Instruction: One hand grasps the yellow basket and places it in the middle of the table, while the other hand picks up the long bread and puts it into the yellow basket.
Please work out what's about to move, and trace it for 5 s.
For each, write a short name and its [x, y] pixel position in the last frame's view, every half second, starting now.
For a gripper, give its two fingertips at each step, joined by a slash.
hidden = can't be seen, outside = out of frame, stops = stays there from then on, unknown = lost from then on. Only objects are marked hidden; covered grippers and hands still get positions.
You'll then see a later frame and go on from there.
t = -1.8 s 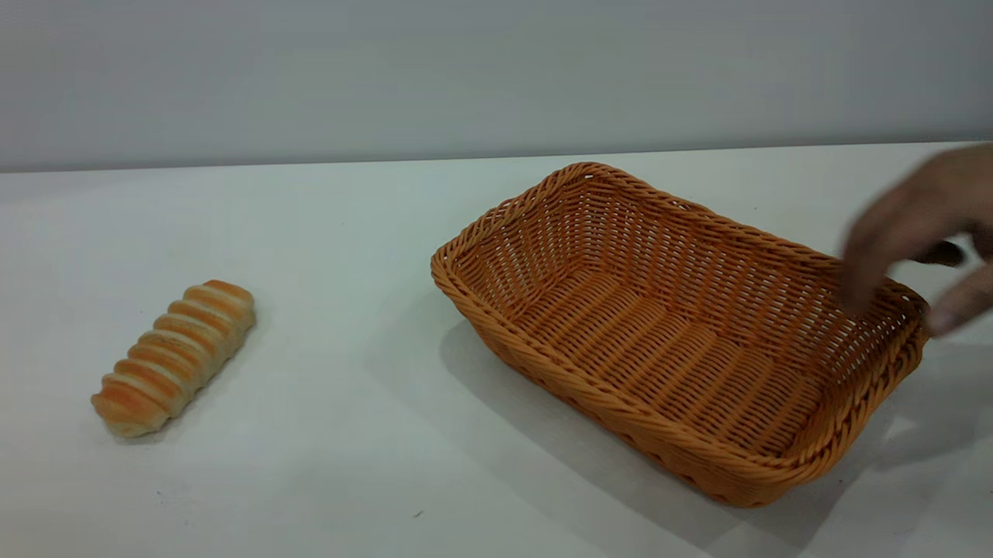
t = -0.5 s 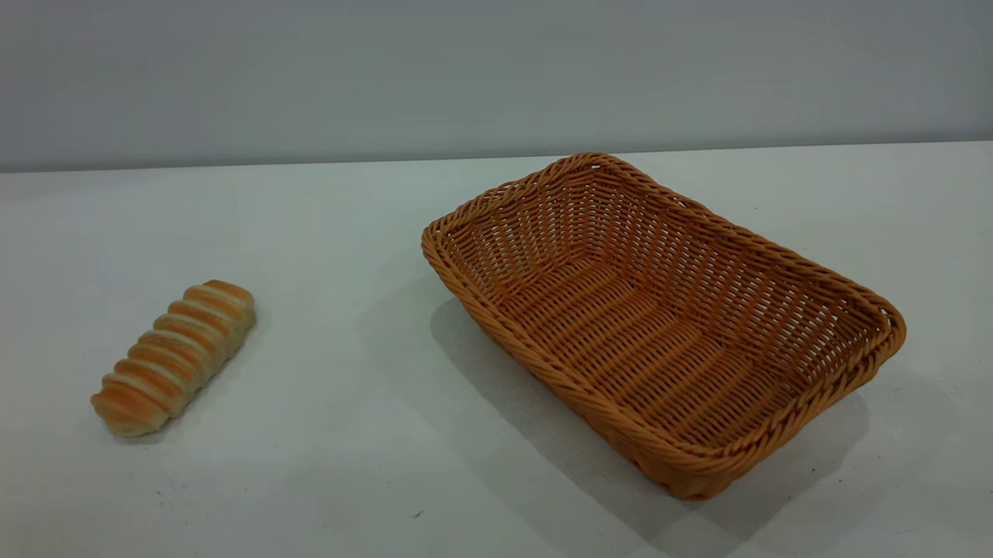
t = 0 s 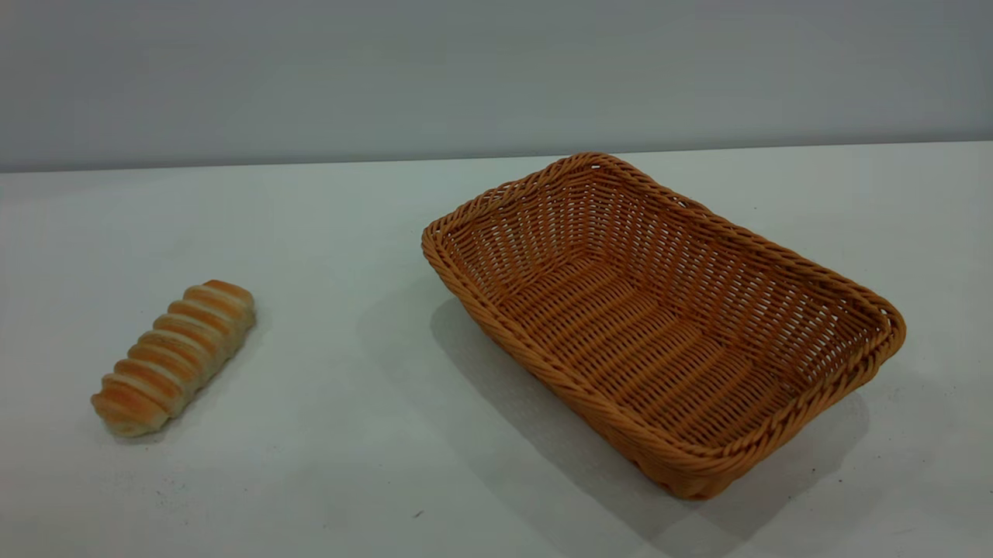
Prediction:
robot's right gripper: outside outside outside outside outside outside [925, 319]/outside [878, 330]/[941, 374] [847, 350]/[908, 393] [806, 378]/[866, 417] [732, 402]/[788, 434]

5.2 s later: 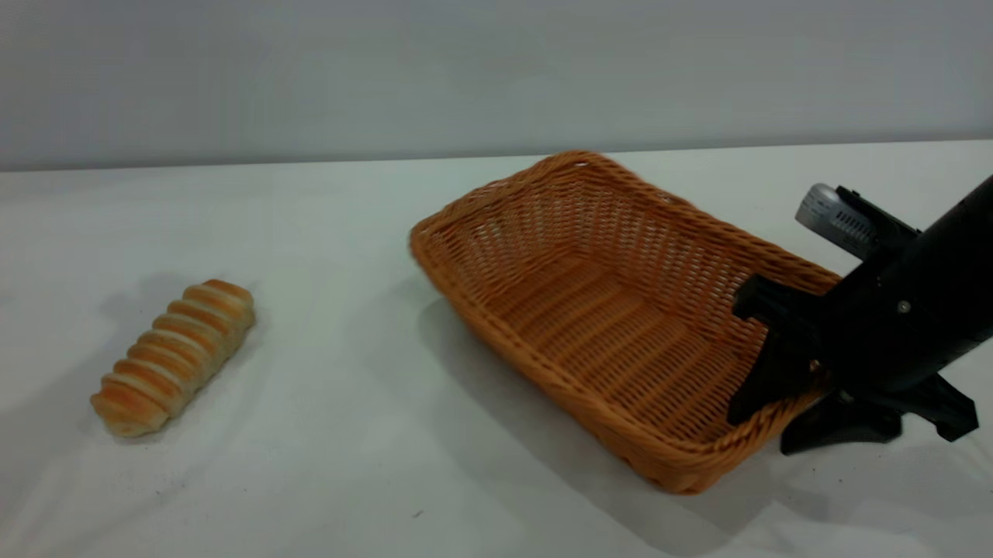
yellow-brown wicker basket: [645, 321] [556, 340] [424, 358] [421, 366] [417, 375] stops
robot's left gripper: outside outside outside outside outside outside outside outside outside outside/[148, 2] [93, 132]/[129, 142]
robot's right gripper: [733, 417]/[778, 443] [743, 423]/[748, 426] [639, 391]/[644, 393] [623, 398]/[629, 399] [619, 394]/[626, 395] [603, 379]/[669, 384] [742, 184]/[814, 170] outside outside outside outside

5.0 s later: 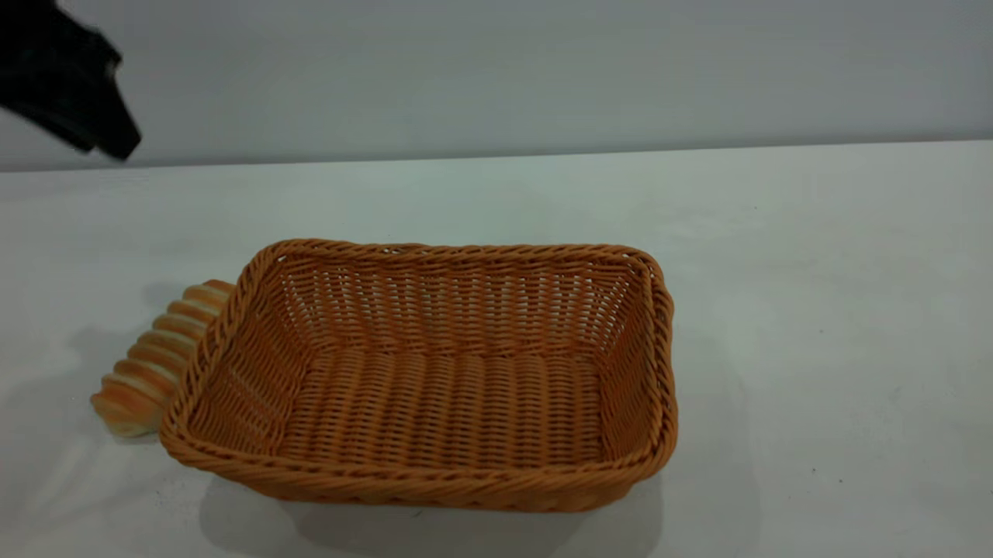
long ridged bread: [174, 358] [174, 358] [170, 358] [163, 357] [154, 354] [135, 301] [184, 198] [341, 185] [397, 297] [444, 392] [461, 425]
robot's left gripper: [93, 132]/[129, 142] [98, 232]/[135, 243] [153, 272]/[186, 273] [148, 336]/[182, 336] [137, 343]/[153, 344] [122, 321]/[125, 322] [150, 127]/[152, 127] [343, 164]/[344, 165] [382, 281]/[383, 283] [390, 246]/[401, 276] outside

